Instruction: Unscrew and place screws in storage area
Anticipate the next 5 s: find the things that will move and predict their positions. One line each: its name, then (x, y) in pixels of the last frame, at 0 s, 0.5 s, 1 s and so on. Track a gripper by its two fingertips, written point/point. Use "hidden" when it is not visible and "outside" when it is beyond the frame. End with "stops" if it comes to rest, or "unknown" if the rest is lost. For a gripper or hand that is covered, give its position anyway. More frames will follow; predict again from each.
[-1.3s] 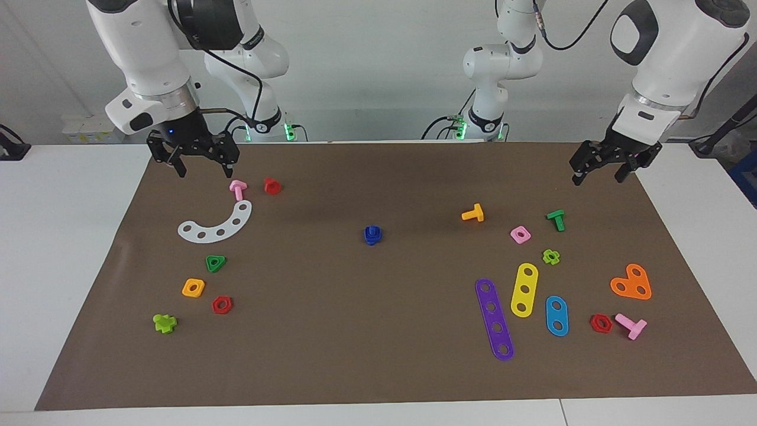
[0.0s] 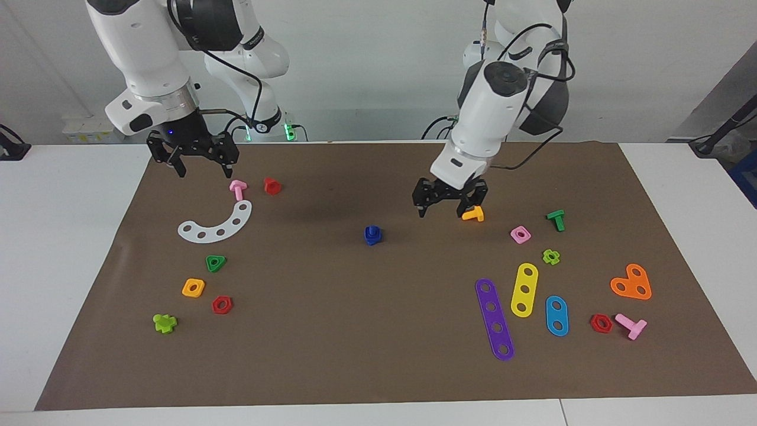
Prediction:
blue square nut: (373, 233) (373, 233) (373, 233) (373, 233) (376, 231) (390, 231) (449, 244) (486, 250) (492, 251) stops
robot's left gripper: (423, 214)/(458, 213) (361, 233)/(393, 234) (360, 238)/(388, 240) (361, 236)/(382, 237) (366, 235)/(381, 237) (371, 231)/(387, 231) (444, 253)/(460, 250) (490, 249)/(506, 247) (486, 249)/(517, 245) (556, 221)/(588, 216) (584, 191)/(621, 188)
robot's right gripper: (185, 174)/(228, 175) (184, 174)/(227, 175) (184, 174)/(227, 175) (184, 174)/(227, 175) (184, 174)/(227, 175) (184, 174)/(226, 175) (205, 182)/(246, 182) (256, 204)/(295, 202) (331, 226)/(364, 224) (358, 233)/(385, 231) (367, 236)/(381, 235)

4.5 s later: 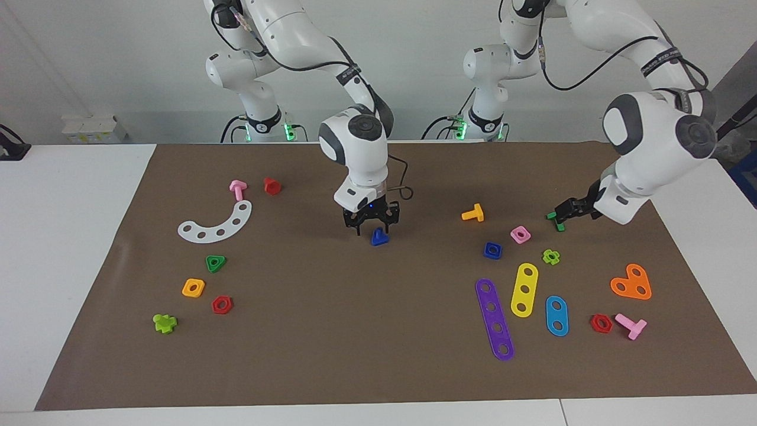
blue triangular-head screw: (380, 237) (369, 237) (358, 237) (304, 243) (259, 250) (252, 252) stops
robot's left gripper: (557, 220)/(590, 215) (585, 191)/(621, 187) (593, 183)/(634, 181) (575, 178)/(615, 177) (579, 175)/(620, 173) (579, 175)/(620, 174) (568, 182)/(608, 182) stops
robot's right gripper: (358, 234)/(385, 231) (367, 236)/(381, 235) (353, 235)/(360, 235) (297, 240)/(304, 240) (254, 248)/(261, 249) (245, 250)/(252, 251) (242, 251)/(255, 251) (217, 236)/(252, 237) (196, 196)/(236, 198) (189, 165)/(231, 168) (192, 163)/(234, 165)

